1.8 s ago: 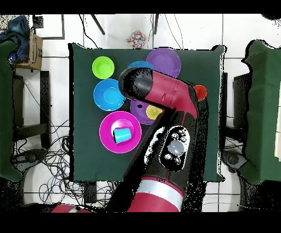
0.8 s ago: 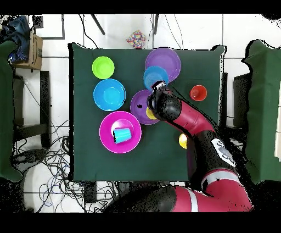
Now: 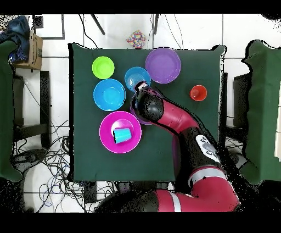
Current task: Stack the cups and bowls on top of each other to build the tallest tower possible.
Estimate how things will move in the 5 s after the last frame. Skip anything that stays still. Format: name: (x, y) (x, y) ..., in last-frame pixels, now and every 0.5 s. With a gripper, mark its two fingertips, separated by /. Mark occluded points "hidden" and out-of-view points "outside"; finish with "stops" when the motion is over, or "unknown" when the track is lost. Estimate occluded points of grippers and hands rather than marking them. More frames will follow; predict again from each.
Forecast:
small translucent blue bowl: (137, 79) (136, 76) (134, 74) (140, 69) (137, 73) (133, 80) (140, 82) (147, 80) (149, 79) stops
gripper: (146, 87)/(146, 87) (144, 84)/(144, 84) (143, 81)/(143, 81) (149, 77)/(149, 77) (147, 81)/(147, 81) (145, 87)/(145, 87) (151, 88)/(151, 88) (159, 86)/(159, 86) (161, 85)/(161, 85) (162, 85)/(162, 85) (163, 86)/(163, 86)

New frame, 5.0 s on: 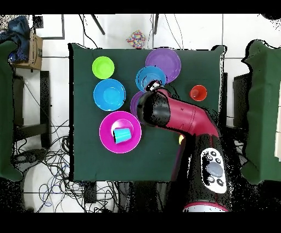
small translucent blue bowl: (151, 80) (152, 81) (153, 81) (160, 79) (161, 81) (160, 83) (158, 86) (156, 89) (156, 93) (159, 93) (160, 93)
gripper: (163, 86)/(163, 86) (165, 86)/(165, 86) (167, 86)/(167, 86) (174, 82)/(174, 82) (175, 84)/(175, 84) (174, 87)/(174, 87) (172, 89)/(172, 89) (169, 94)/(169, 94) (170, 97)/(170, 97) (173, 97)/(173, 97) (173, 97)/(173, 97)

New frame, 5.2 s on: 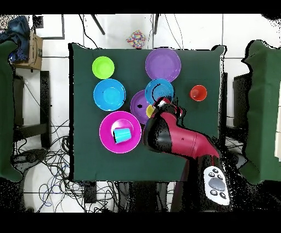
small translucent blue bowl: (159, 93) (159, 93) (159, 93) (155, 93) (155, 94) (155, 95) (153, 97) (151, 99) stops
gripper: (172, 97)/(172, 97) (172, 97)/(172, 97) (171, 98)/(171, 98) (168, 98)/(168, 98) (168, 98)/(168, 98) (168, 100)/(168, 100) (165, 103)/(165, 103) (163, 104)/(163, 104) stops

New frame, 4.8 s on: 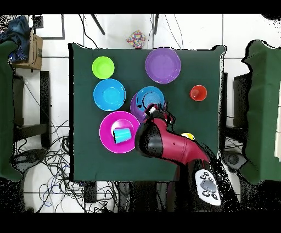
small translucent blue bowl: (150, 100) (151, 100) (153, 100) (155, 100) (156, 100) (156, 100) (154, 101) (153, 101) (156, 101) stops
gripper: (162, 105)/(162, 105) (163, 105)/(163, 105) (164, 105)/(164, 105) (167, 105)/(167, 105) (168, 105)/(168, 105) (167, 105)/(167, 105) (166, 105)/(166, 105) (166, 105)/(166, 105) (168, 106)/(168, 106) stops

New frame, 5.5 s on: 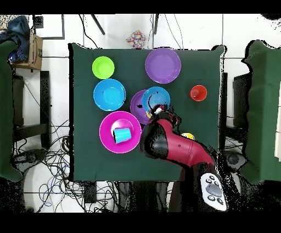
small translucent blue bowl: (156, 101) (153, 93) (144, 99) (144, 99) (144, 99) (144, 99) (144, 99) (144, 99) (144, 99) (144, 100) (142, 102)
gripper: (168, 105)/(168, 105) (164, 102)/(171, 108) (163, 103)/(170, 109) (163, 102)/(170, 108) (159, 107)/(166, 112) (159, 102)/(166, 107) (162, 93)/(169, 98) (161, 91)/(168, 96) (152, 83)/(159, 89) (145, 86)/(151, 93) (144, 89)/(149, 96)

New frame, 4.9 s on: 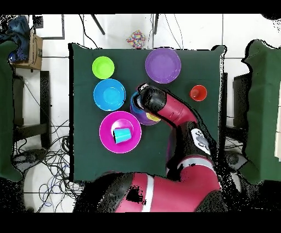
small translucent blue bowl: (143, 102) (141, 106) (144, 111) (146, 113) (148, 112) (148, 109) (149, 106) (150, 102) (159, 95) (163, 85) (153, 81)
purple bowl: (148, 108) (148, 108) (151, 108) (152, 108) (154, 106) (155, 106) (156, 106) (156, 106) (156, 106) (156, 106) hidden
small yellow cup: (154, 113) (153, 113) (159, 102) (160, 102) hidden (157, 109) (155, 110) (157, 110) (159, 111) hidden hidden
gripper: (144, 89)/(149, 96) (142, 92)/(146, 98) (139, 98)/(139, 98) (141, 101)/(141, 101) (145, 100)/(145, 100) (143, 98)/(143, 98) (145, 94)/(145, 94) (146, 91)/(146, 91) (156, 84)/(156, 84) (158, 72)/(158, 72) (146, 72)/(146, 72)

